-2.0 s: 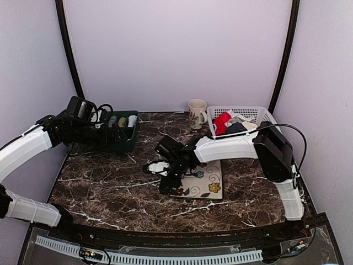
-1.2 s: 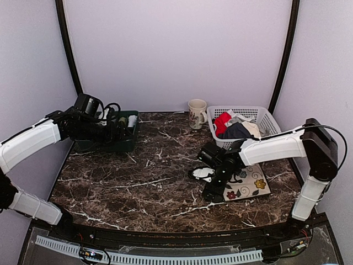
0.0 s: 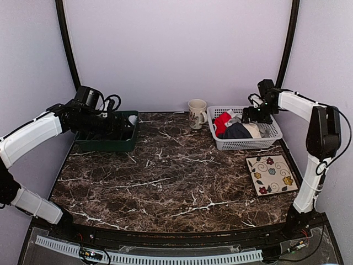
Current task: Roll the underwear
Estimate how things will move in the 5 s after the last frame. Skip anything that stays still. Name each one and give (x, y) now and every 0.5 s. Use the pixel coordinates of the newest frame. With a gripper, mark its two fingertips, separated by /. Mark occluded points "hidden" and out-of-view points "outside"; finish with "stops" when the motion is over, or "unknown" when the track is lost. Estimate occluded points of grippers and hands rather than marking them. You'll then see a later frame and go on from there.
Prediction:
navy underwear with cream waistband: (239, 131) (239, 131) (239, 131) (239, 131) (239, 131) (239, 131) (239, 131) (238, 128) (230, 115) (192, 113) (162, 156)
robot's left gripper: (116, 136)/(133, 128) (114, 135)/(131, 127) (114, 134)/(131, 126) (116, 134)/(133, 126) (112, 132)/(129, 123) (115, 135)/(132, 127) (116, 133)/(133, 124) (116, 132)/(133, 124) (116, 131)/(133, 123) (115, 128)/(132, 120) (104, 126)/(121, 118)
robot's right gripper: (241, 121)/(257, 121) (240, 126)/(249, 127) (246, 114)/(246, 114) (242, 106)/(249, 106) (242, 124)/(245, 124) (243, 114)/(247, 114) (239, 123)/(246, 124) (243, 119)/(244, 119) (237, 88)/(238, 88) (187, 69)/(187, 69) (202, 128)/(213, 127)

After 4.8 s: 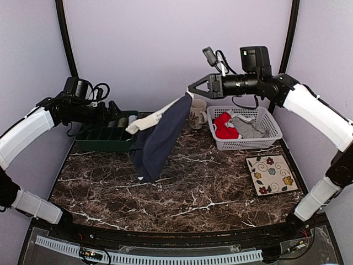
navy underwear with cream waistband: (158, 136) (169, 189) (174, 210) (175, 210) (178, 209) (184, 206) (181, 200) (178, 185) (167, 130) (162, 172) (160, 185)
robot's left gripper: (107, 124)/(124, 115) (107, 149)/(123, 143) (117, 192)/(130, 187) (119, 200)/(132, 195) (120, 200)/(132, 194) (134, 195)/(141, 193) (145, 190)/(150, 188) (140, 161)/(140, 161) (126, 121)/(127, 121) (121, 146)/(121, 146) (119, 161)/(133, 161)
robot's right gripper: (189, 89)/(192, 89) (205, 154)/(216, 154) (197, 177)/(206, 176) (193, 181)/(199, 180) (211, 175)/(211, 175) (210, 181)/(211, 180) (210, 181)/(211, 181) (210, 160)/(210, 160) (206, 112)/(206, 112) (203, 149)/(203, 149) (198, 162)/(208, 158)

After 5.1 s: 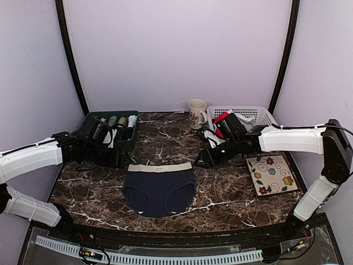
navy underwear with cream waistband: (159, 189) (159, 189) (165, 194) (168, 197) (172, 190) (172, 185) (173, 190) (175, 195) stops
robot's left gripper: (119, 161)/(132, 162) (125, 181)/(135, 182) (127, 185)/(136, 186) (132, 190)/(139, 192) (144, 175)/(147, 177) (148, 147)/(158, 150) (137, 161)/(147, 164) (145, 170)/(154, 172) (149, 182)/(156, 184) (156, 181)/(160, 183) (155, 173)/(160, 176)
robot's right gripper: (195, 164)/(203, 161) (185, 184)/(189, 182) (194, 204)/(197, 201) (198, 190)/(203, 187) (204, 185)/(209, 182) (194, 188)/(199, 186) (193, 206)/(196, 203) (194, 205)/(197, 202) (192, 180)/(196, 178) (199, 159)/(203, 157) (198, 167)/(203, 163)

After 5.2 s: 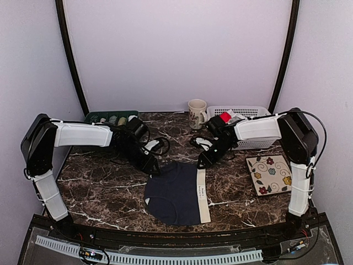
navy underwear with cream waistband: (178, 193) (178, 193) (177, 193) (177, 194) (177, 193) (178, 188) (178, 183) (178, 182) (178, 182) (179, 188) (179, 189)
robot's left gripper: (154, 172)/(160, 174) (154, 170)/(160, 173) (153, 169)/(159, 171) (152, 166)/(158, 169) (158, 169)/(163, 173) (166, 170)/(166, 170) (162, 158)/(162, 159) (162, 157)/(162, 157) (160, 161)/(160, 161) (158, 181)/(158, 182) (159, 179)/(160, 179)
robot's right gripper: (198, 168)/(202, 164) (198, 162)/(203, 159) (198, 168)/(201, 165) (200, 166)/(200, 166) (201, 166)/(201, 166) (203, 161)/(203, 161) (203, 152)/(203, 152) (203, 150)/(203, 150) (203, 155)/(203, 155) (206, 179)/(206, 179) (203, 177)/(203, 177)

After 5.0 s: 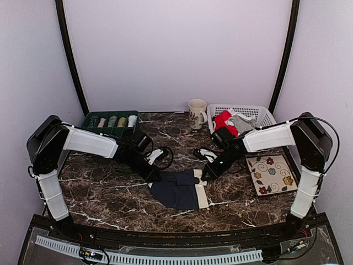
navy underwear with cream waistband: (180, 189) (178, 188) (178, 189) (176, 190) (176, 191) (177, 191) (177, 191) (176, 192) stops
robot's left gripper: (159, 179)/(160, 180) (159, 168)/(159, 168) (156, 172)/(157, 173) (154, 176)/(158, 183) (170, 183)/(171, 192) (171, 191)/(171, 194) (170, 183)/(170, 184) (167, 184)/(167, 184) (164, 196)/(164, 197) (166, 204)/(166, 204) (166, 203)/(166, 204)
robot's right gripper: (203, 179)/(203, 179) (203, 168)/(203, 168) (204, 180)/(204, 179) (203, 193)/(203, 192) (202, 193)/(203, 193) (202, 193)/(203, 193) (201, 187)/(201, 187) (200, 184)/(200, 184) (199, 201)/(199, 201) (200, 206)/(200, 206) (202, 199)/(202, 199)

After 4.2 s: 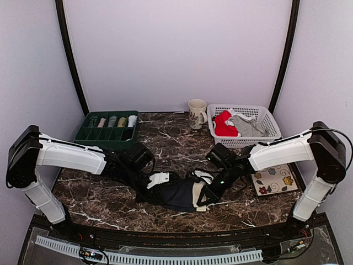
robot's left gripper: (164, 202)/(164, 203) (166, 204)/(166, 204) (166, 202)/(166, 207) (166, 183)/(168, 194) (174, 192)/(176, 199) (170, 202)/(171, 209) (163, 170)/(171, 186) (159, 147)/(175, 153) (164, 175)/(174, 173) (158, 181)/(166, 176) (159, 176)/(166, 173)
robot's right gripper: (198, 205)/(198, 205) (201, 202)/(201, 202) (203, 202)/(203, 202) (201, 190)/(206, 185) (189, 182)/(193, 181) (198, 186)/(201, 186) (199, 163)/(207, 158) (194, 140)/(205, 140) (181, 163)/(190, 172) (189, 175)/(197, 183) (185, 173)/(192, 179)

